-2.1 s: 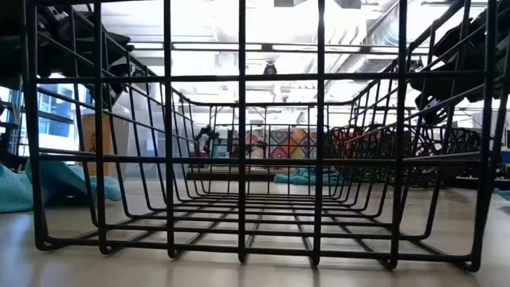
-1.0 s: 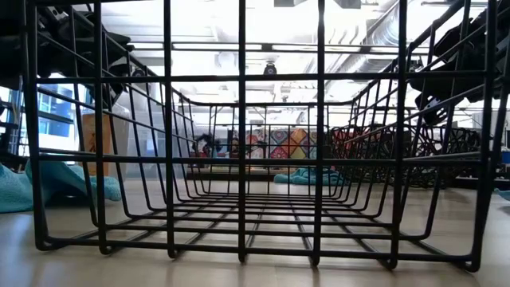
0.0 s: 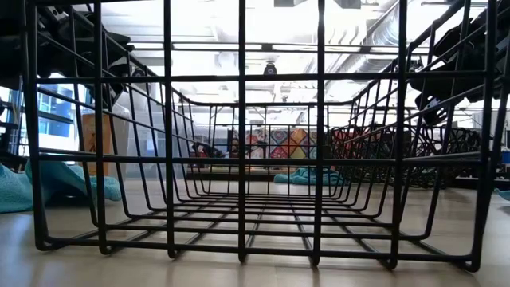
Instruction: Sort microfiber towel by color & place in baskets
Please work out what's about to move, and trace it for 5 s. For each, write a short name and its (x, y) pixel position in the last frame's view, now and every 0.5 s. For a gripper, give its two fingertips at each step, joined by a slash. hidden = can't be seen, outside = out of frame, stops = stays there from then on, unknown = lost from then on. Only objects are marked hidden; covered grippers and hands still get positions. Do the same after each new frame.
robot's left gripper: (131, 43)/(129, 39) (150, 2)/outside outside (271, 93)/(284, 86) (296, 140)/(310, 134) (301, 152)/(316, 149) (306, 148)/(323, 147) (316, 153)/(334, 150) (314, 159)/(332, 160) (315, 164)/(332, 164) (319, 180)/(331, 182)

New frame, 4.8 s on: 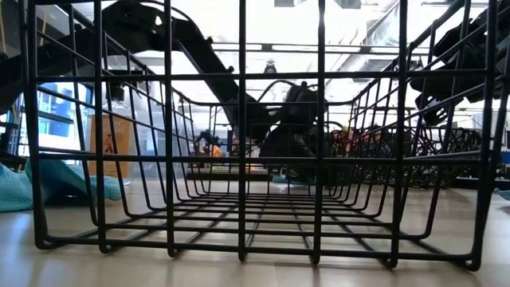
teal fluffy towel: (308, 177) (303, 177) (278, 177) (254, 177) (243, 166) (243, 155) (251, 132) (259, 62) (254, 15) (242, 4) (237, 2)
robot's left gripper: (315, 174)/(332, 177) (315, 196)/(319, 197) (282, 186)/(283, 187) (244, 179)/(245, 179) (227, 145)/(227, 145) (240, 121)/(241, 122) (243, 108)/(243, 108) (246, 19)/(246, 19) outside outside outside

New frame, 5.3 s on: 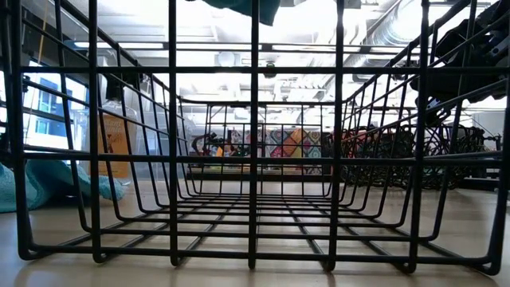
teal fluffy towel: (243, 3) (283, 2) (287, 57) (281, 134) (276, 161) stops
robot's left gripper: outside outside outside (266, 32)/(259, 14) outside outside outside outside outside outside outside
robot's right gripper: (412, 87)/(412, 87) (412, 87)/(412, 87) (412, 87)/(412, 87) (412, 87)/(412, 87) (412, 87)/(412, 87) (412, 87)/(412, 87) (403, 70)/(403, 70) outside outside/(337, 11) outside/(322, 14) outside/(325, 25)

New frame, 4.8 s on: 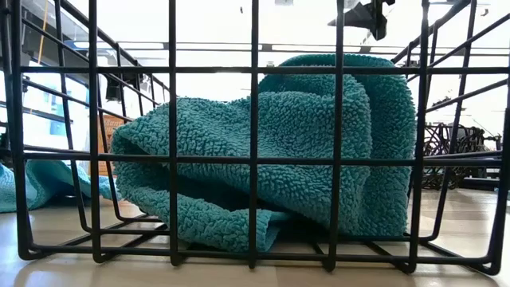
teal fluffy towel: (273, 159) (273, 159) (273, 159) (273, 159) (273, 159) (273, 159) (273, 159) (273, 160) (268, 170) stops
light blue towel: hidden hidden hidden (70, 33) (165, 3) hidden (253, 5) (231, 38) (273, 87) (274, 117) (273, 115)
robot's left gripper: outside outside outside outside outside outside outside outside outside (286, 79)/(286, 69) (235, 32)/(232, 3)
robot's right gripper: outside/(325, 24) outside/(325, 25) outside/(326, 24) outside/(337, 4) outside outside outside stops

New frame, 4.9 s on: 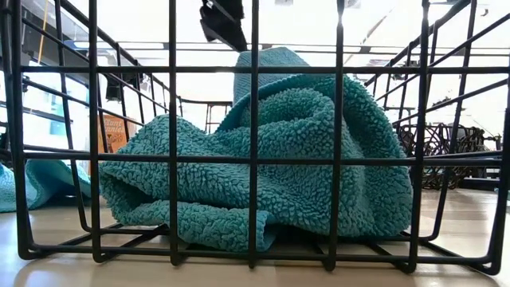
green towel: hidden hidden hidden hidden hidden hidden hidden hidden (376, 4) (296, 6) (260, 3)
robot's left gripper: (244, 47)/(241, 19) outside outside outside outside outside outside outside outside outside outside

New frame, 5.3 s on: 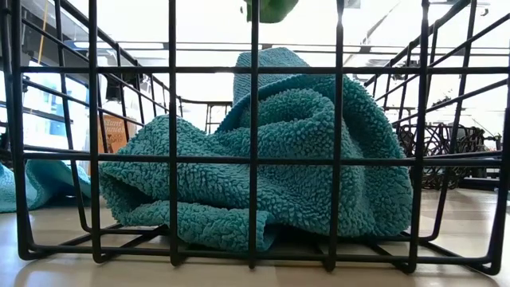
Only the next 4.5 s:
green towel: (271, 5) (271, 6) (301, 37) (350, 89) (399, 141) (419, 163) stops
robot's right gripper: outside outside outside (369, 56)/(369, 56) (395, 108)/(395, 108) (386, 133)/(395, 134) (376, 117)/(395, 120) (365, 47)/(374, 73) outside/(479, 23) outside

